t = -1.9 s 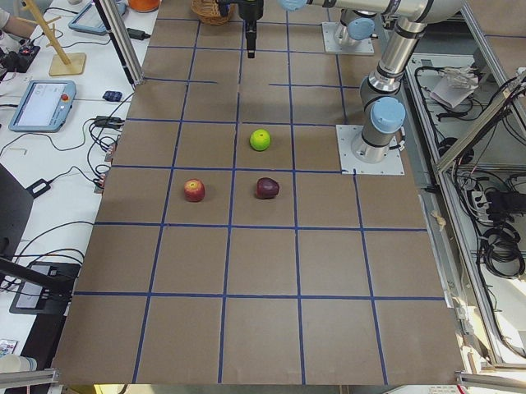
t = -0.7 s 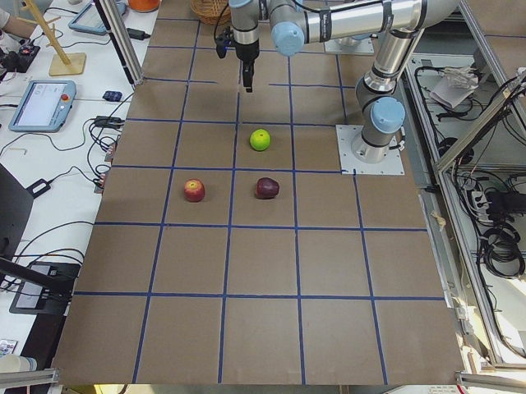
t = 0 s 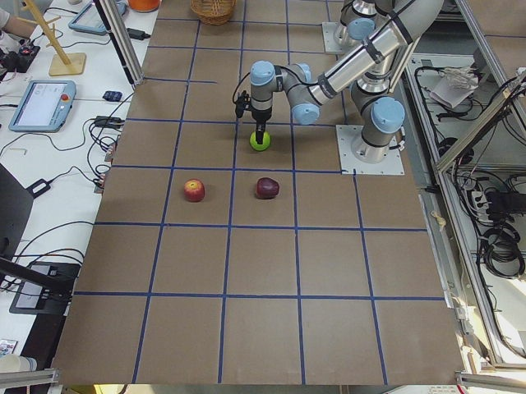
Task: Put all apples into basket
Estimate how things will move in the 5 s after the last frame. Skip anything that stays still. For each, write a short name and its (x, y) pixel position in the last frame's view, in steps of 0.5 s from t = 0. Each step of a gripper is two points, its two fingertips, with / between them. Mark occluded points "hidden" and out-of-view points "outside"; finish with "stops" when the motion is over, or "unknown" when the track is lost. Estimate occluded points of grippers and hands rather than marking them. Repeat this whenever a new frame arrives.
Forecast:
green apple: (260, 140) (252, 124) (244, 108) (237, 93) (239, 87) (241, 81) (242, 80) (242, 80) (242, 80) (242, 80) (239, 71)
robot's left gripper: (260, 144)/(263, 127) (259, 148)/(261, 133) (250, 135)/(248, 121) (242, 97)/(235, 86) (247, 86)/(238, 75) (246, 81)/(236, 70) (239, 78)/(231, 65) (242, 99)/(240, 84) (243, 138)/(247, 120) (252, 182)/(258, 163) (264, 194)/(268, 174)
robot's right gripper: outside outside outside outside outside (254, 3)/outside (249, 11)/(251, 1) (244, 37)/(248, 26) (244, 69)/(249, 58) (242, 82)/(246, 72) (239, 86)/(243, 76)

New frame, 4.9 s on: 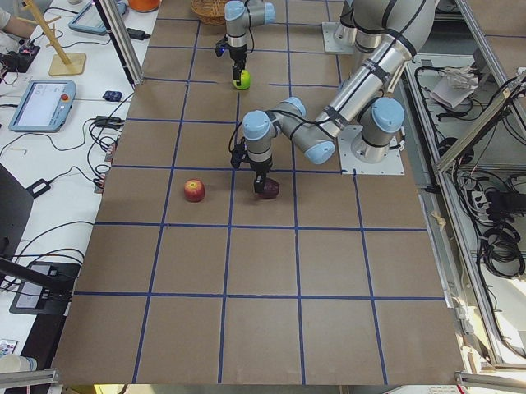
green apple: (242, 80) (233, 51) (228, 30) hidden hidden hidden hidden hidden hidden hidden hidden
dark red apple: (267, 188) (266, 187) (261, 173) (245, 124) (239, 95) (243, 79) (243, 77) hidden hidden hidden hidden
robot's left gripper: (261, 192)/(266, 173) (266, 196)/(270, 177) (261, 190)/(263, 175) (240, 138)/(238, 125) (243, 90)/(235, 79) (246, 82)/(239, 71) (241, 76)/(233, 62) (220, 93)/(218, 77) (196, 149)/(203, 131) (184, 188)/(195, 171) (187, 199)/(198, 182)
robot's right gripper: (240, 86)/(244, 76) (237, 74)/(241, 64) (220, 25)/(226, 16) outside outside outside outside (222, 3)/outside (235, 39)/(229, 31) (247, 69)/(239, 60) (251, 77)/(243, 68)

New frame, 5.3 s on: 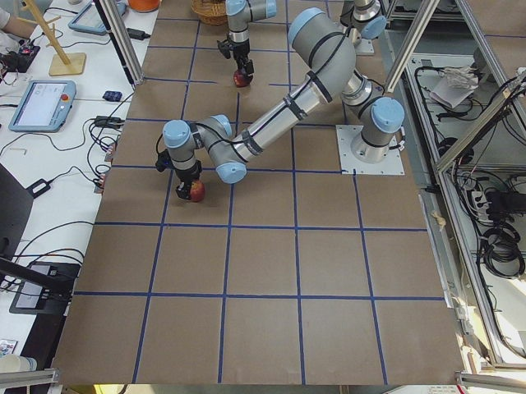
red-yellow apple: (194, 190) (209, 153) (224, 115) (238, 81) (244, 71) (244, 75) (243, 78) stops
robot's left gripper: (190, 198)/(197, 184) (203, 173)/(207, 158) (226, 125)/(224, 112) (242, 85)/(236, 75) (247, 80)/(240, 70) (242, 76)/(234, 63) (250, 64)/(244, 51) (258, 60)/(258, 44) (255, 64)/(257, 48) stops
robot's right gripper: (250, 81)/(242, 72) (245, 85)/(238, 77) (233, 51)/(229, 43) (220, 8)/outside (220, 2)/outside (220, 5)/outside outside (223, 12)/(221, 1) (231, 44)/(230, 34) (238, 70)/(240, 60) (241, 81)/(243, 70)

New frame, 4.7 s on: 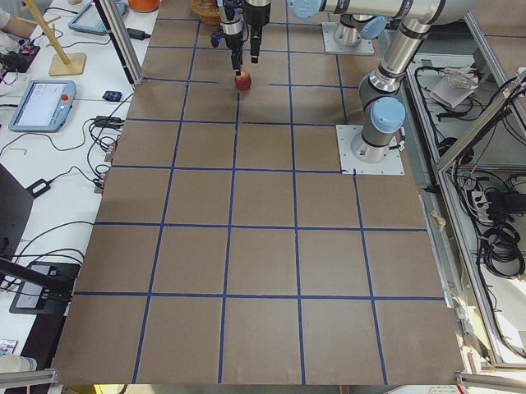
red-yellow apple: (242, 80) (242, 80) (242, 80) (234, 57) (223, 24) (218, 5) stops
robot's right gripper: (240, 77)/(242, 66) (242, 83)/(244, 72) (242, 87)/(244, 77) (235, 76)/(237, 68) (218, 34)/(221, 25) (217, 3)/outside (218, 3)/outside (219, 11)/(220, 2) (220, 12)/(221, 4) (222, 0)/outside outside

